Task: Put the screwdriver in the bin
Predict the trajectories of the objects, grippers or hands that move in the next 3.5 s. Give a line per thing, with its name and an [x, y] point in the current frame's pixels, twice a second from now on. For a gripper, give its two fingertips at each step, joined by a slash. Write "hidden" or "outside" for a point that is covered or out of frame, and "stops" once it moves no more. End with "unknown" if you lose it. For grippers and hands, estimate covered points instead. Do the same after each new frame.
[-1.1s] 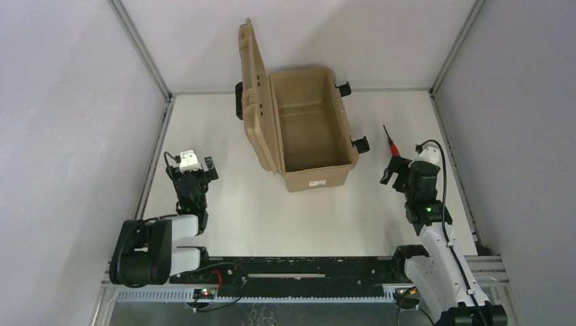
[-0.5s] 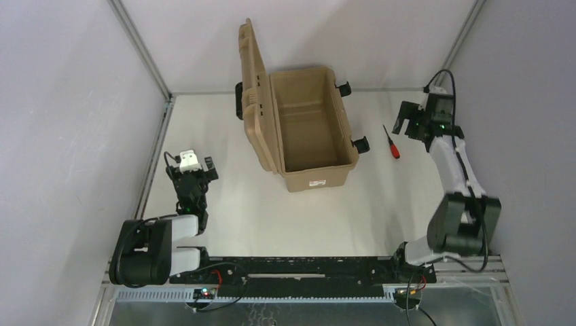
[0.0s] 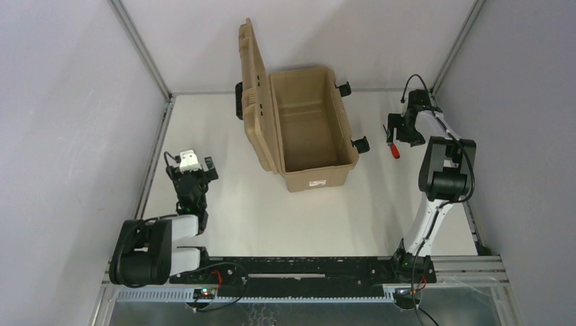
red-handled screwdriver: [392, 142] [395, 142] [408, 119] [337, 105] [309, 137] [305, 141] stops
right gripper: [390, 141]/[413, 145] [392, 149]/[400, 149] [402, 125]/[409, 127] [332, 110]/[340, 112] [306, 141]/[314, 142] [296, 128]/[316, 127] [349, 115]/[368, 116] [403, 101]/[421, 106]

